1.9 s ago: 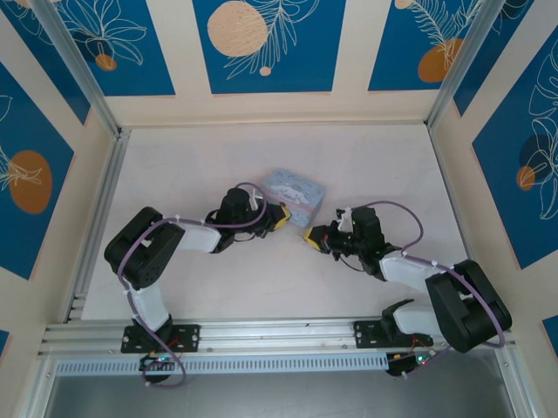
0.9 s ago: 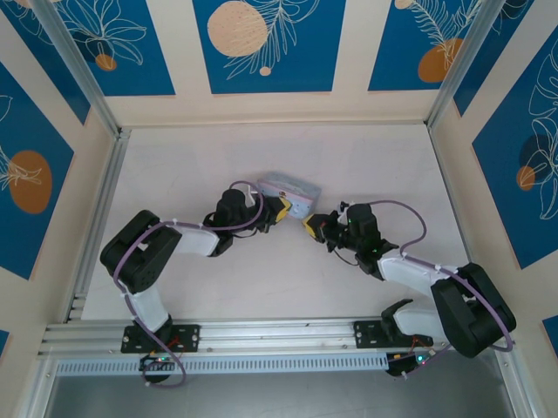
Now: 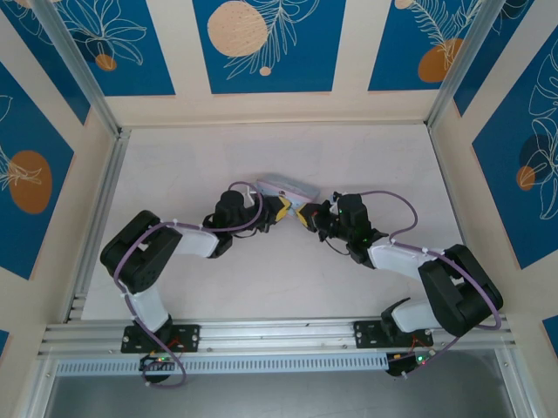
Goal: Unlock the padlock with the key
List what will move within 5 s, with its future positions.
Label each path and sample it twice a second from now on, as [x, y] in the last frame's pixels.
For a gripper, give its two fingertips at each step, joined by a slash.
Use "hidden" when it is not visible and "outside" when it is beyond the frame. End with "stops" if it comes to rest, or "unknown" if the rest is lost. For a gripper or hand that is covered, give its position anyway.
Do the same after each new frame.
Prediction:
light blue tin box: [286, 196] [286, 196] [285, 196] [285, 196] [282, 194] [277, 191] [276, 191] stops
small blue padlock: [288, 203] [287, 203] [287, 203] [287, 203] [285, 202] [282, 198] [282, 198] [279, 195] stops
small silver key: [296, 211] [295, 210] [294, 209] [294, 208] [292, 206] [288, 203] [287, 201] [285, 198] stops
robot's right gripper: [298, 210]/[298, 211] [297, 209]/[297, 210] [297, 209]/[297, 210] [297, 208]/[297, 208] [295, 207]/[295, 207] [291, 202]/[291, 203] [291, 200]/[291, 200] stops

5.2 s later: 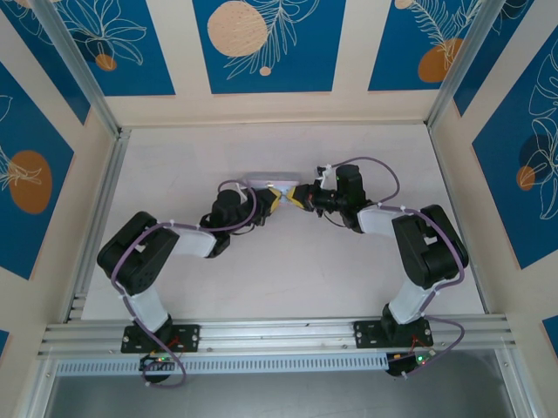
small blue padlock: [279, 192] [278, 192] [279, 193] [279, 197] [277, 197] [275, 198] [275, 199] [276, 200] [277, 202] [275, 204] [273, 207]
small silver key: [285, 195] [284, 194] [285, 195] [285, 199] [283, 200] [281, 200] [282, 201] [283, 203] [283, 204] [280, 206] [277, 208]
robot's left gripper: [280, 197]/[281, 196] [280, 195]/[280, 194] [279, 197]/[280, 196] [280, 200]/[280, 199] [277, 203]/[277, 202] [276, 200]/[276, 199] [277, 203]/[277, 202] [277, 204]/[278, 203] [278, 204]/[278, 204] [276, 211]/[276, 211] [274, 210]/[274, 210]
robot's right gripper: [287, 194]/[288, 195] [287, 192]/[287, 192] [288, 194]/[288, 195] [288, 199]/[288, 199] [285, 202]/[285, 202] [283, 199]/[283, 200] [285, 202]/[285, 202] [285, 203]/[285, 204] [285, 203]/[285, 203] [282, 211]/[282, 211] [276, 207]/[276, 208]

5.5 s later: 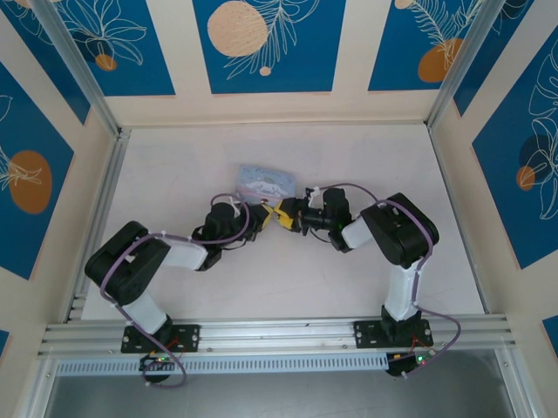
light blue tin box: [265, 189] [279, 200] [283, 205] [287, 206] [291, 206] [291, 206] [289, 205] [291, 208] [291, 208] [287, 201] [282, 192]
small blue padlock: [270, 209] [280, 217] [282, 224] [283, 229] [285, 232] [284, 231] [283, 230] [284, 231] [282, 232] [283, 227] [284, 221]
small silver key: [275, 210] [287, 222] [287, 231] [288, 236] [289, 239] [288, 239] [287, 238] [288, 239] [284, 239] [284, 234] [284, 229]
robot's left gripper: [272, 213]/[272, 212] [281, 220]/[281, 220] [282, 227]/[282, 227] [284, 233]/[284, 233] [286, 233]/[286, 233] [286, 232]/[286, 232] [284, 231]/[284, 231] [284, 236]/[284, 236] [276, 246]/[286, 236] [255, 236]/[277, 224] [234, 220]/[260, 209]
robot's right gripper: [274, 207]/[276, 215] [287, 215]/[294, 230] [291, 211]/[304, 215] [287, 235]/[299, 229] [288, 241]/[295, 235] [289, 238]/[295, 233] [290, 234]/[293, 232] [288, 241]/[305, 234] [284, 242]/[303, 243] [287, 220]/[304, 226] [288, 209]/[301, 213]

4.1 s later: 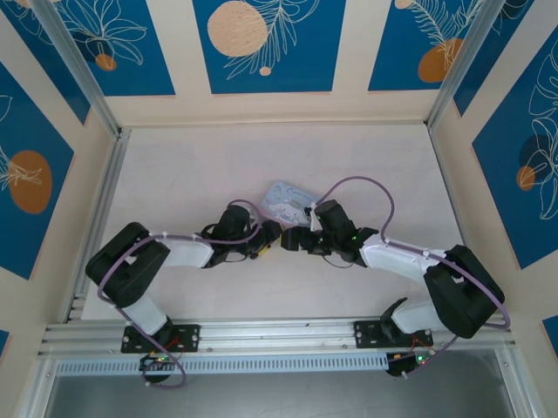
light blue tin box: [290, 208] [286, 199] [282, 192] [282, 192] [282, 192] [282, 192] [284, 193] stops
small blue padlock: [282, 232] [283, 225] [284, 221] stops
small silver key: [283, 239] [284, 233] [284, 229] [284, 229] [281, 230] [279, 228] [284, 230] [286, 231] [285, 231] [282, 228] [278, 225]
robot's left gripper: [271, 246]/[284, 234] [254, 231]/[276, 220] [230, 216]/[256, 204] [231, 204]/[256, 194] [236, 207]/[260, 196] [237, 206]/[262, 195] [236, 206]/[260, 194] [235, 207]/[260, 197] [238, 210]/[263, 201] [243, 212]/[267, 201] [243, 212]/[268, 201]
robot's right gripper: [283, 240]/[301, 243] [286, 210]/[303, 216] [290, 213]/[301, 216] [285, 223]/[293, 225] [279, 223]/[287, 224] [278, 223]/[285, 223] [286, 223]/[286, 223] [290, 222]/[290, 222] [291, 222]/[292, 222] [294, 222]/[294, 222] [286, 225]/[291, 230]

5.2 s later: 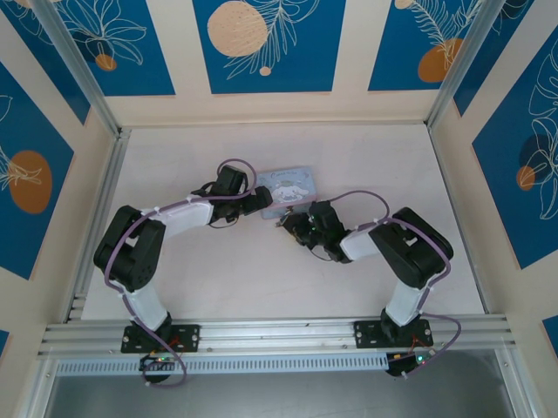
small blue padlock: [285, 218] [286, 217] [287, 216] [292, 210] [301, 203] [300, 211] [281, 243] [273, 254] stops
small silver key: [278, 225] [280, 224] [281, 223] [286, 217] [296, 210] [294, 219] [275, 252] [269, 265] stops
robot's left gripper: [243, 212]/[268, 201] [244, 212]/[268, 201] [244, 212]/[268, 201] [246, 212]/[270, 200] [249, 211]/[272, 199] [242, 212]/[268, 202] [233, 198]/[261, 189] [223, 196]/[253, 188] [184, 181]/[218, 180] [154, 195]/[186, 193] [154, 204]/[185, 202]
robot's right gripper: [285, 223]/[289, 227] [283, 217]/[288, 222] [286, 218]/[287, 219] [289, 214]/[289, 215] [307, 202]/[308, 202] [296, 214]/[297, 214] [271, 252]/[272, 253] [292, 232]/[309, 244] [346, 184]/[373, 197] [376, 186]/[405, 198] [360, 195]/[389, 198]

